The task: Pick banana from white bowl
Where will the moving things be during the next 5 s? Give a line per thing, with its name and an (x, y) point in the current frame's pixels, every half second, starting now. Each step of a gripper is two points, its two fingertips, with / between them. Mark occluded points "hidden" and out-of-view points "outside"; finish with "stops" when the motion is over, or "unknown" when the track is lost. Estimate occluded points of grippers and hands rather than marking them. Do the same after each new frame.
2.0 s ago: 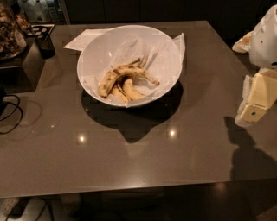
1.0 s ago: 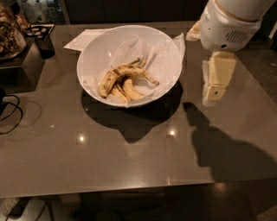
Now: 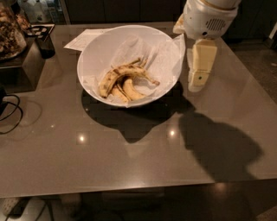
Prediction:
robot gripper: (194, 89)/(175, 31) (177, 80)/(159, 32) (159, 71)/(144, 33) (150, 70)/(134, 33) (145, 72)/(129, 38) (141, 73)/(126, 44) (138, 75)/(124, 50) (132, 78)/(119, 58) (128, 81)/(115, 63) (124, 83)/(113, 68) (121, 83)/(113, 73)

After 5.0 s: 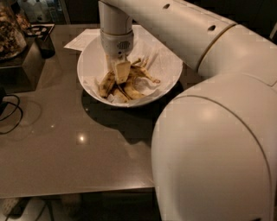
spotted ripe banana: (123, 76) (126, 77) (125, 77) (124, 76) (122, 72) (119, 67) (116, 61) (105, 57) (103, 57) (99, 60) (100, 63)
robot gripper: (121, 83)/(113, 73) (124, 84)/(117, 73) (123, 83)/(116, 73) (123, 82)/(117, 71) (121, 78)/(115, 67) (117, 72)/(112, 61) (114, 66)/(109, 54) (103, 62)/(99, 51) (101, 62)/(97, 50) (99, 65)/(95, 53) (99, 67)/(95, 55)

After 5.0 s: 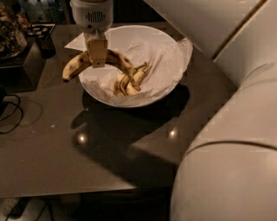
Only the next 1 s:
spotted ripe banana: (100, 63) (99, 67) (98, 75)
robot gripper: (99, 67)/(95, 55) (99, 72)/(96, 59) (97, 79)/(95, 66)

